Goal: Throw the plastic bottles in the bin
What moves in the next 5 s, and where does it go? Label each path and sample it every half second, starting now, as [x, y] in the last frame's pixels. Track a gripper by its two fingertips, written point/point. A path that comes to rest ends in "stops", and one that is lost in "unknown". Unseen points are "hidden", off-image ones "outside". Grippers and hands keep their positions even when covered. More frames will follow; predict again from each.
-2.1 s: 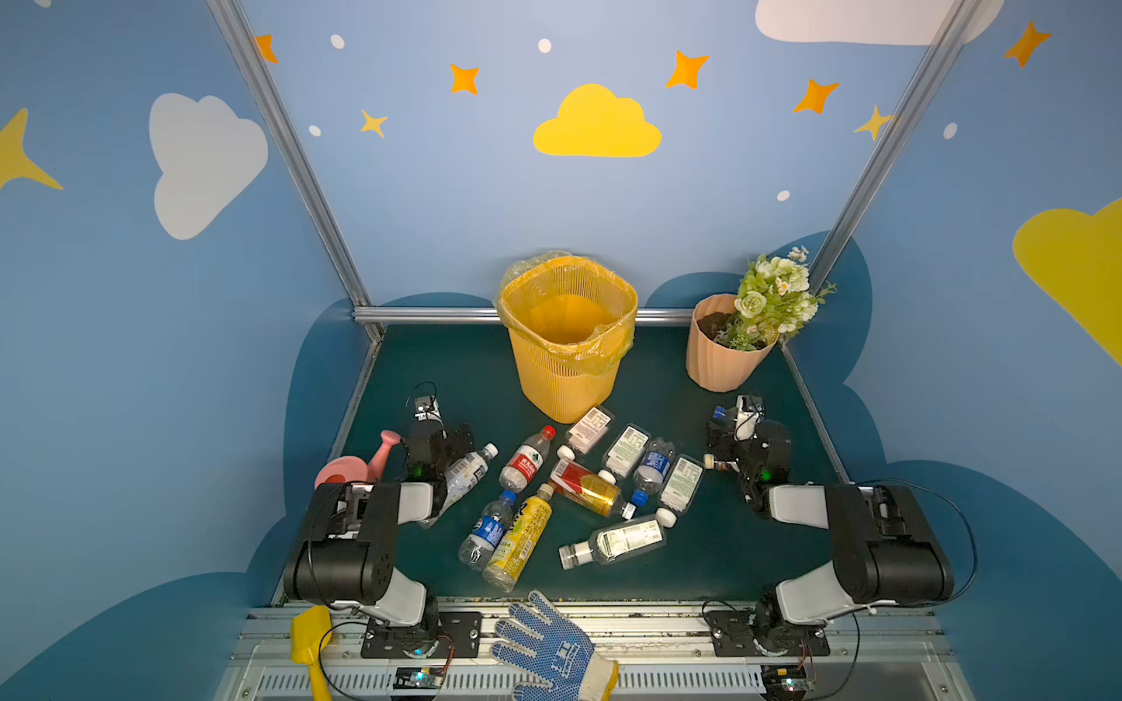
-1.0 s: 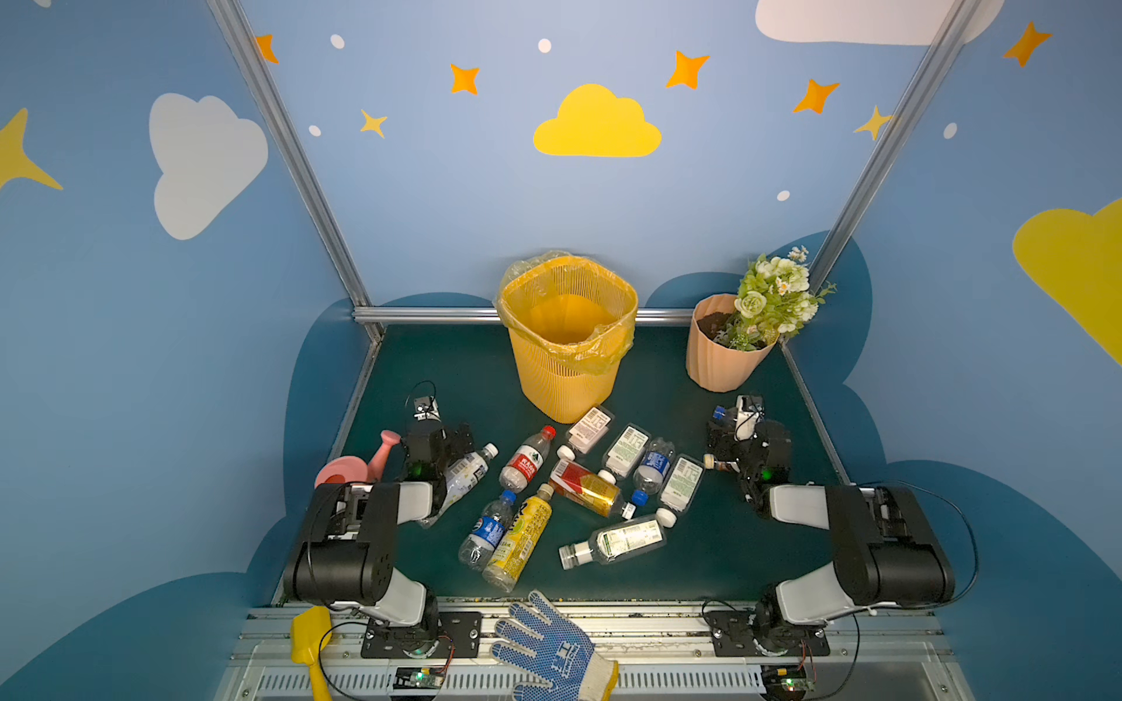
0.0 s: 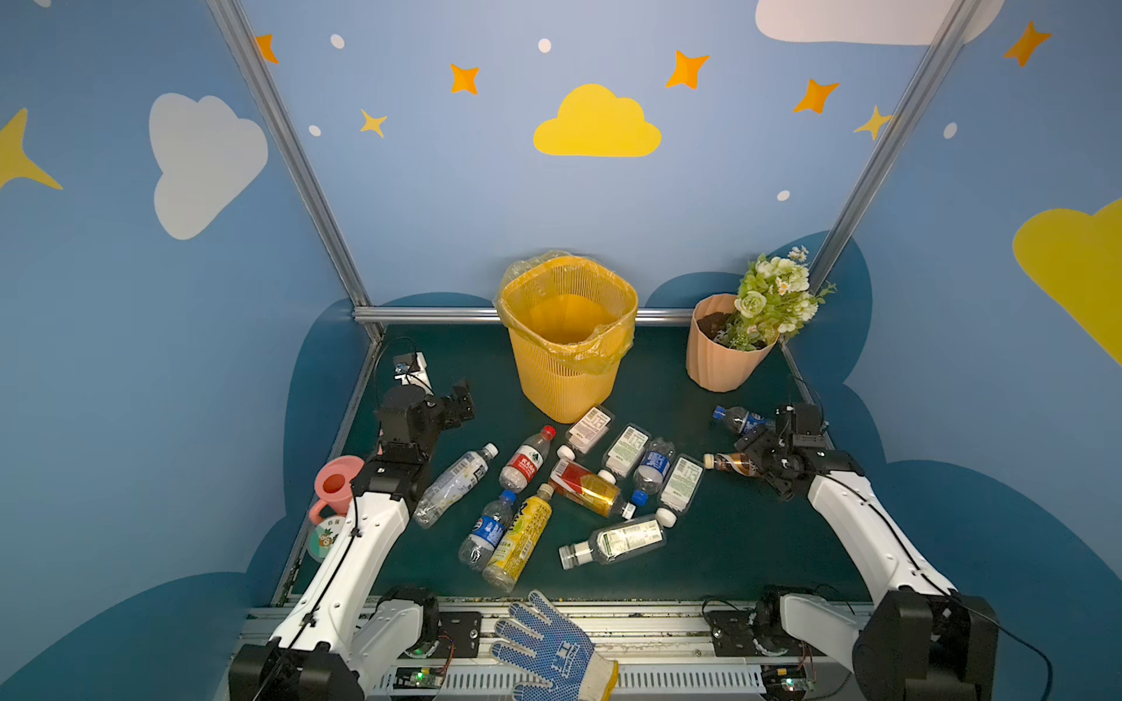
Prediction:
small brown drink bottle: [743, 463] [744, 462] [747, 463] [758, 476] [771, 472] [786, 395] [729, 320] [558, 332] hidden hidden hidden
left gripper: [437, 391]/[465, 384] [440, 393]/[468, 387] [444, 394]/[472, 389] [444, 394]/[473, 389] [442, 396]/[471, 390] [436, 399]/[465, 393] [429, 402]/[458, 395] [426, 408]/[456, 401] [444, 427]/[474, 424] [485, 461]/[514, 468] [526, 494]/[553, 512]
right gripper: [745, 466]/[754, 440] [749, 470]/[757, 443] [755, 475]/[762, 447] [768, 489]/[770, 459] [782, 484]/[772, 456] [789, 414]/[779, 383] [734, 328]/[726, 292] [598, 288]/[581, 258] [631, 302]/[614, 270] [665, 345]/[652, 315] [700, 388]/[690, 359]

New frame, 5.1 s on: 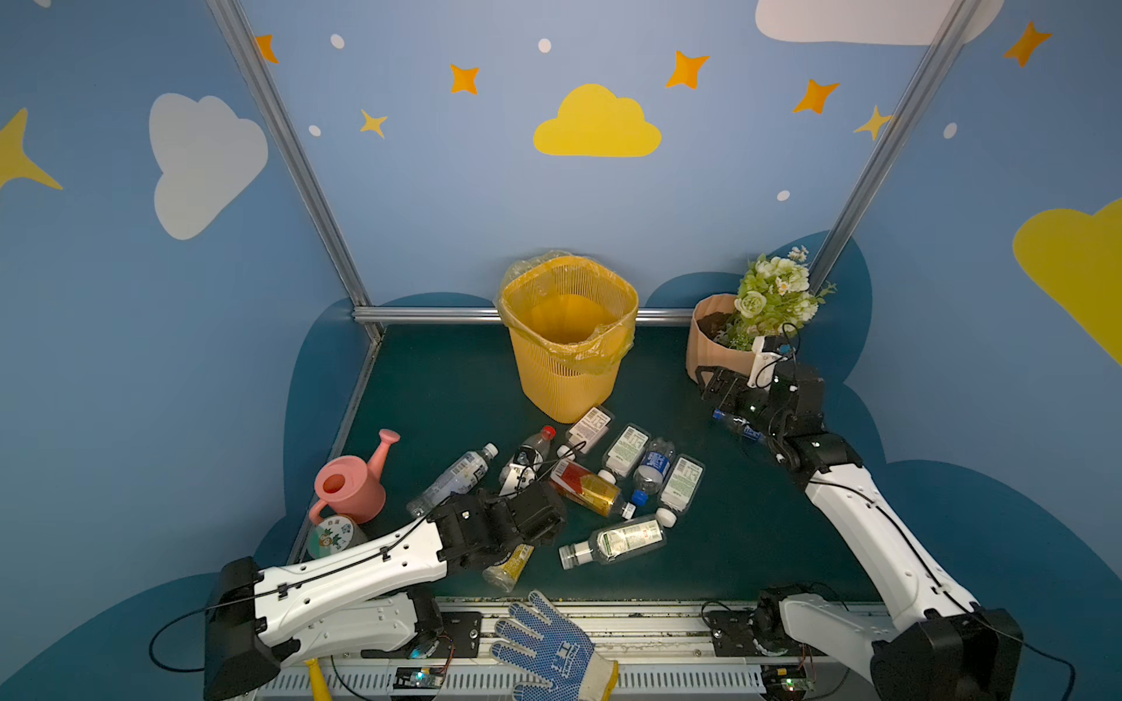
yellow-label bottle: [519, 538] [519, 538] [522, 539] [529, 541] [530, 534] [524, 479] [517, 381] [539, 279] [559, 242] hidden hidden
left gripper: [535, 501]/[561, 520] [535, 517]/[564, 535] [520, 532]/[553, 546] [514, 541]/[550, 550] [514, 537]/[550, 545] [504, 494]/[541, 501] [492, 410]/[534, 417] [515, 294]/[563, 298] [538, 258]/[580, 255] [521, 293]/[568, 287] [535, 373]/[573, 380]
right gripper: [707, 396]/[698, 368] [709, 396]/[700, 368] [710, 396]/[701, 368] [710, 397]/[702, 369] [710, 398]/[704, 370] [710, 399]/[705, 371] [711, 402]/[706, 374] [716, 407]/[715, 377] [723, 412]/[729, 384] [735, 419]/[749, 389] [740, 423]/[756, 395]

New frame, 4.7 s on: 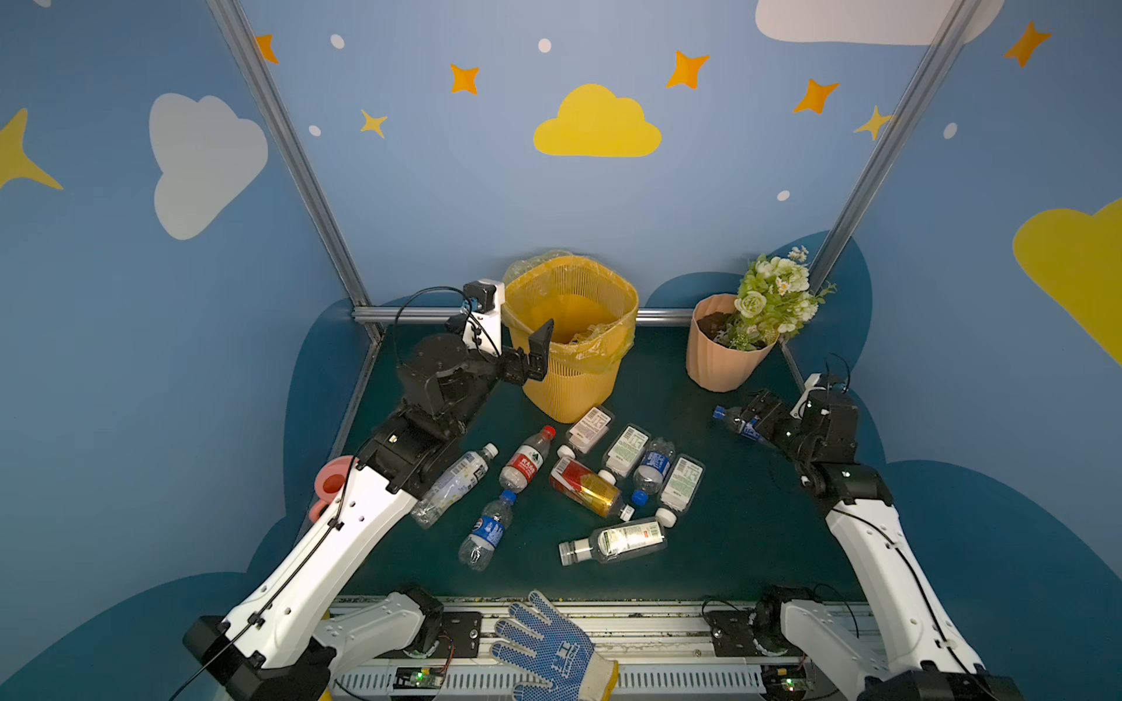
long clear square bottle with white label: [615, 542] [615, 542] [615, 542] [615, 542] [615, 542] [615, 542] [628, 538] [631, 450] [582, 303] [569, 315] [563, 331]
left gripper: [507, 322]/[552, 321] [559, 417]/[591, 431] [624, 505]/[635, 533] [627, 522]/[637, 553] [626, 533]/[636, 568] [628, 536]/[636, 573] [631, 528]/[643, 560] [618, 443]/[642, 476] [552, 301]/[601, 326] [534, 276]/[589, 279] [466, 266]/[537, 290]
right gripper: [742, 421]/[757, 393] [738, 426]/[756, 398] [740, 429]/[757, 401] [745, 432]/[762, 404] [750, 435]/[768, 407] [754, 436]/[771, 408] [757, 440]/[773, 412] [748, 438]/[762, 412] [732, 433]/[746, 409] [728, 432]/[742, 407] [714, 433]/[729, 409]

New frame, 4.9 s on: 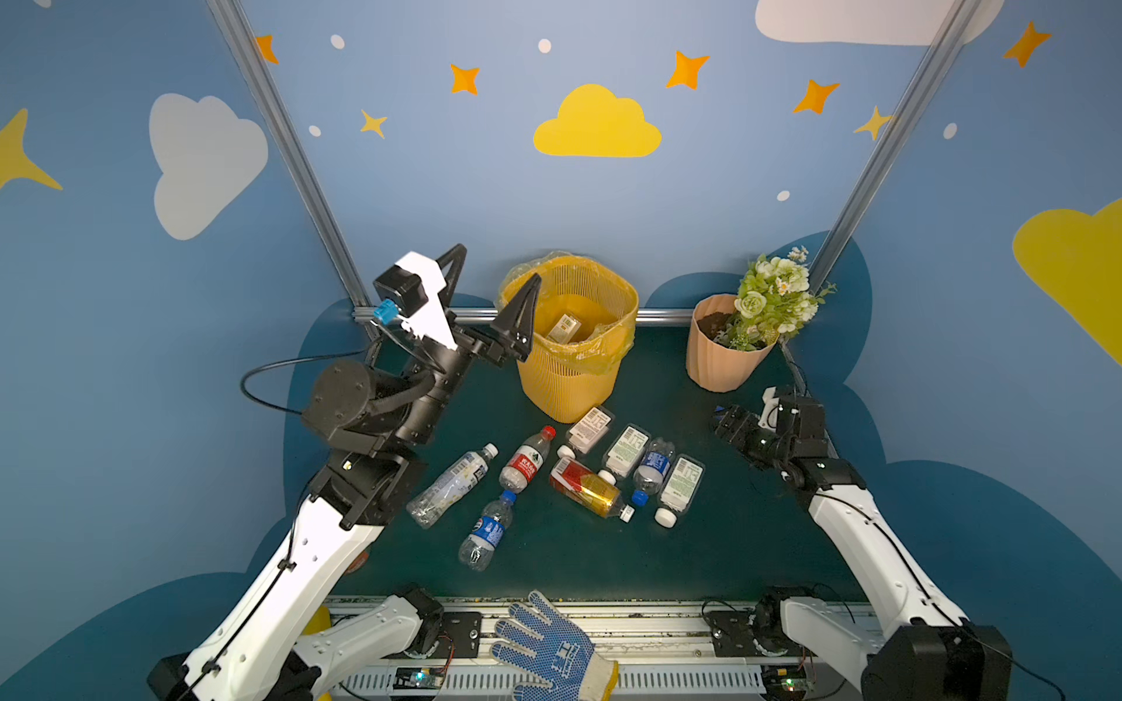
short square bottle with green-white label: [678, 489] [678, 489] [678, 489] [678, 489] [678, 489] [678, 489] [677, 488] [676, 488] [680, 491] [696, 466] [738, 357]
left gripper: [463, 245]/[538, 275] [480, 381]/[524, 377] [445, 400]/[486, 389] [445, 400]/[486, 391] [448, 401]/[488, 392] [450, 402]/[490, 394] [448, 404]/[488, 395] [445, 405]/[486, 396] [445, 405]/[486, 396] [445, 407]/[484, 400] [444, 412]/[481, 405]
right gripper: [717, 431]/[733, 407] [694, 449]/[707, 426] [684, 476]/[688, 447] [682, 480]/[684, 450] [689, 480]/[687, 450] [694, 480]/[687, 450] [694, 482]/[681, 453] [695, 484]/[676, 456] [703, 485]/[684, 461] [716, 459]/[697, 435] [756, 370]/[742, 324]

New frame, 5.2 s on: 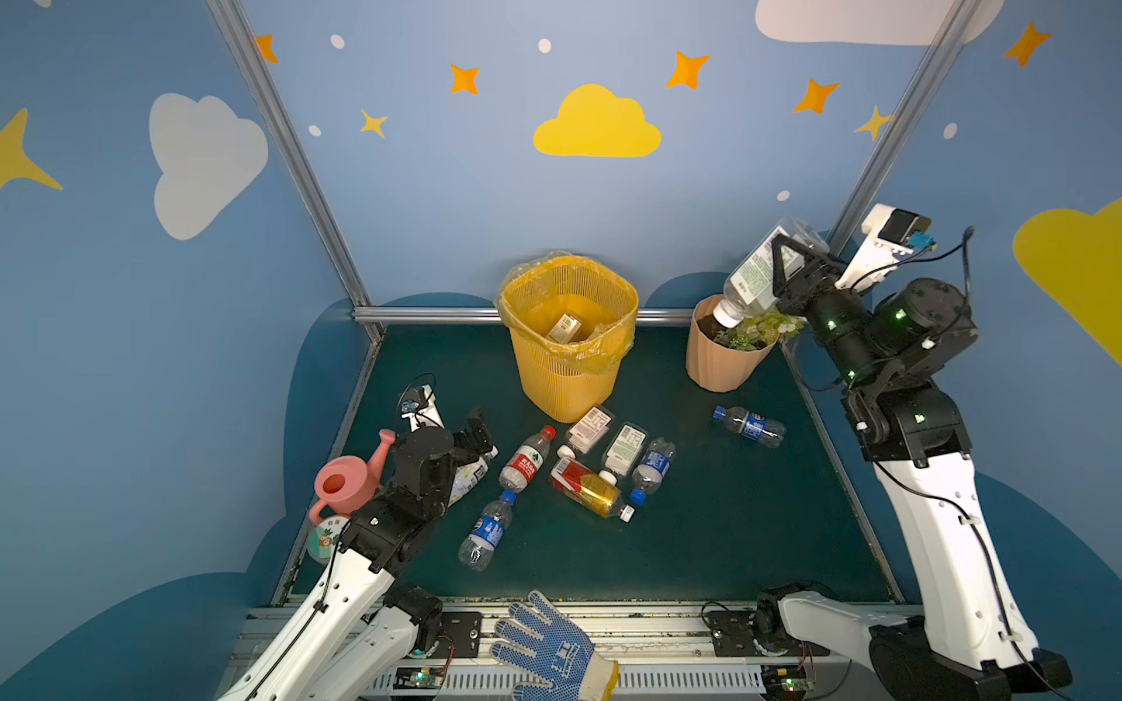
short square bottle with green-white label: [768, 272] [656, 226] hidden hidden hidden hidden hidden hidden hidden hidden hidden
clear water bottle with white cap: [451, 485] [451, 485] [451, 485] [451, 485] [451, 485] [451, 485] [451, 485] [453, 485] [459, 483] [458, 458] [462, 377]
left gripper: [444, 415]/[479, 408] [443, 417]/[478, 411] [444, 419]/[479, 414] [450, 429]/[483, 430] [452, 447]/[482, 456] [448, 461]/[479, 475] [447, 467]/[479, 482] [444, 473]/[480, 483] [441, 478]/[479, 481] [439, 456]/[476, 456] [444, 386]/[481, 379]
right gripper: [785, 303]/[777, 238] [665, 251]/[647, 205] [655, 293]/[638, 261] [683, 354]/[674, 323] [697, 402]/[695, 376] [706, 409]/[709, 382] [713, 409]/[719, 381] [719, 410]/[727, 382] stops

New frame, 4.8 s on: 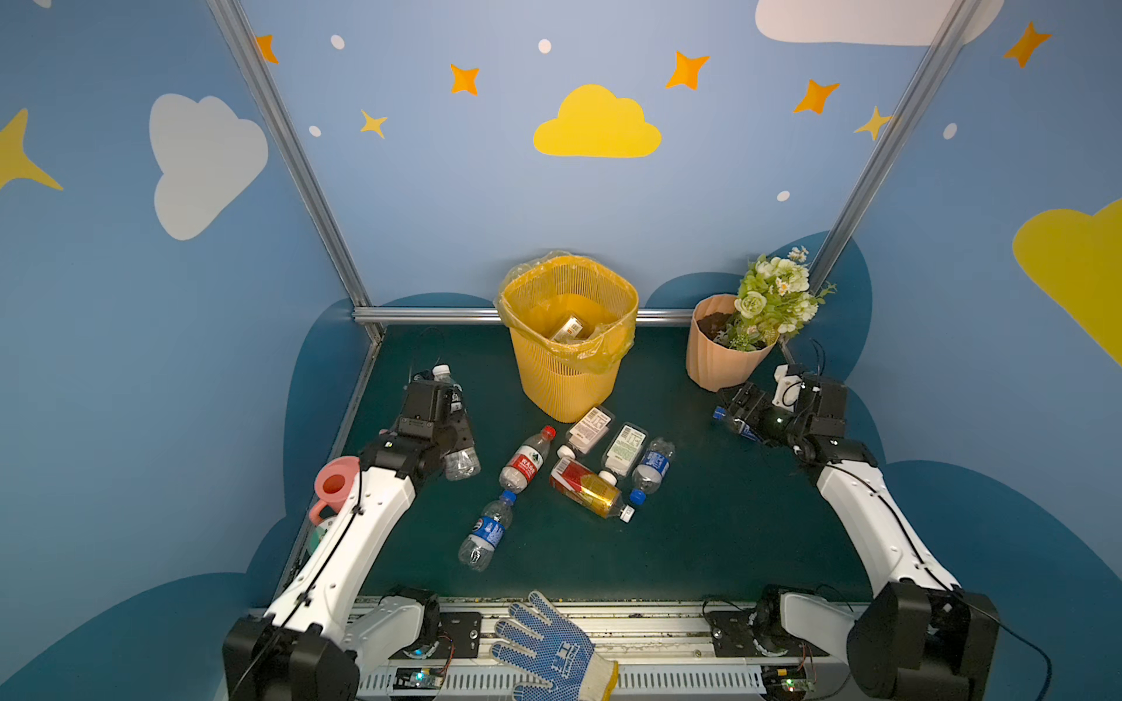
clear water bottle with white cap: [452, 424] [476, 306] [544, 298] [586, 331] stops
red and gold label bottle: [589, 489] [589, 489] [589, 489] [589, 489] [589, 489] [589, 489] [589, 489] [589, 489] [589, 489] [588, 492] [596, 452]
left gripper: [435, 428]/[470, 424] [457, 322]/[499, 310] [525, 286]/[557, 286] [508, 272]/[549, 263] [493, 350]/[524, 347] [526, 417]/[552, 429] [507, 430]/[533, 443] [480, 437]/[504, 446] [462, 441]/[486, 446] stops
right gripper: [726, 414]/[735, 386] [725, 415]/[732, 387] [721, 419]/[730, 391] [713, 421]/[724, 394] [691, 415]/[701, 391] [663, 421]/[675, 400] [618, 446]/[636, 443] [573, 473]/[598, 486] [566, 487]/[591, 479] [568, 495]/[589, 478] [581, 458]/[603, 439]

